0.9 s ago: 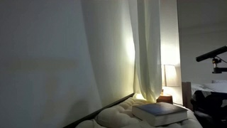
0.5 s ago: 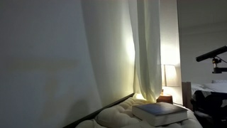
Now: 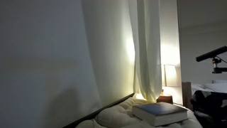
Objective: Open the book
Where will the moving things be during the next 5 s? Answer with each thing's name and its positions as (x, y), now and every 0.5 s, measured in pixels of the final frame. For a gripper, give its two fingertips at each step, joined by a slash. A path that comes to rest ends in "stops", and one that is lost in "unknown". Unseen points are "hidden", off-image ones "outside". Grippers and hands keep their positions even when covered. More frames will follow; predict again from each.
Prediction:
white sheer curtain: (146, 49) (146, 49) (146, 49) (146, 49) (146, 49) (146, 49) (145, 49) (143, 49) (140, 49) (138, 48) (137, 48)
gripper: outside (222, 34)/outside (209, 44)/outside (199, 50)/(217, 56) (184, 73)/(200, 85) (171, 83)/(190, 96) (172, 87)/(191, 100) (166, 98)/(186, 111) (158, 104)/(178, 117) (153, 109)/(173, 123) (152, 109)/(165, 119)

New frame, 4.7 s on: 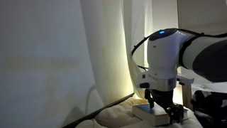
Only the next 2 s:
thick dark blue book: (160, 113) (156, 111) (153, 109) (153, 105) (156, 102)
gripper: (152, 109)/(171, 123) (153, 109)/(162, 117) (151, 104)/(155, 108) (151, 88)/(152, 89) (154, 76)/(154, 76)

